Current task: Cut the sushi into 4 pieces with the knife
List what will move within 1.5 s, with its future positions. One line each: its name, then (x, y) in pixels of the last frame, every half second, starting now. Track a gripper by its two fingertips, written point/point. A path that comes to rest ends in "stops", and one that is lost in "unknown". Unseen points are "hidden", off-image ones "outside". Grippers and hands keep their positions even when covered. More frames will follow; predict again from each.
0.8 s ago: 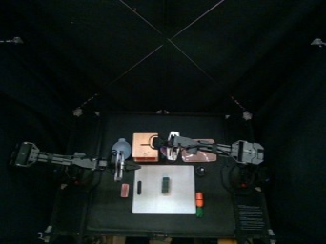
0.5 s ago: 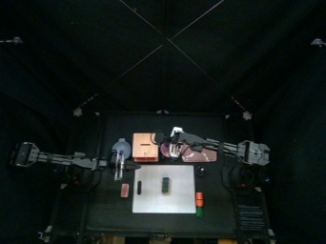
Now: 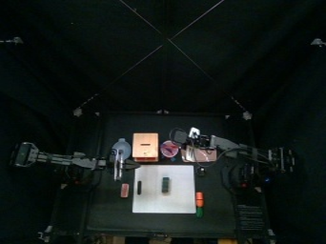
red plastic knife: (174, 147) (171, 161) (169, 166) (166, 172)
left gripper: (141, 166)/(141, 167) (141, 162)/(140, 170) (148, 166)/(148, 173) (156, 169)/(155, 176)
right gripper: (179, 145)/(178, 147) (180, 159)/(180, 161) (177, 165)/(177, 167) (174, 170)/(174, 172)

